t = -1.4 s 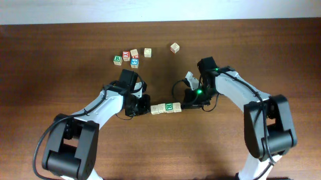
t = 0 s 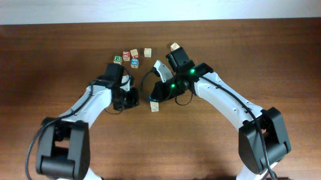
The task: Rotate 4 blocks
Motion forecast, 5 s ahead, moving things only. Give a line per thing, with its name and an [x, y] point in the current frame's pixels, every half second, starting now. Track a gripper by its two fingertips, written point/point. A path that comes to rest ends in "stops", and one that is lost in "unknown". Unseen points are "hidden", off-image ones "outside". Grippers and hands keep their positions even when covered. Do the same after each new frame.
robot's left gripper: [141, 105]/[141, 105] [124, 88]/[124, 88] [95, 73]/[124, 79] [95, 72]/[124, 79] [95, 73]/[124, 79] [95, 73]/[124, 79] [93, 95]/[122, 104] [91, 110]/[118, 116] stops
robot's right gripper: [152, 98]/[152, 98] [153, 86]/[155, 85] [223, 103]/[256, 91] [224, 107]/[253, 97] [220, 113]/[246, 106] stops

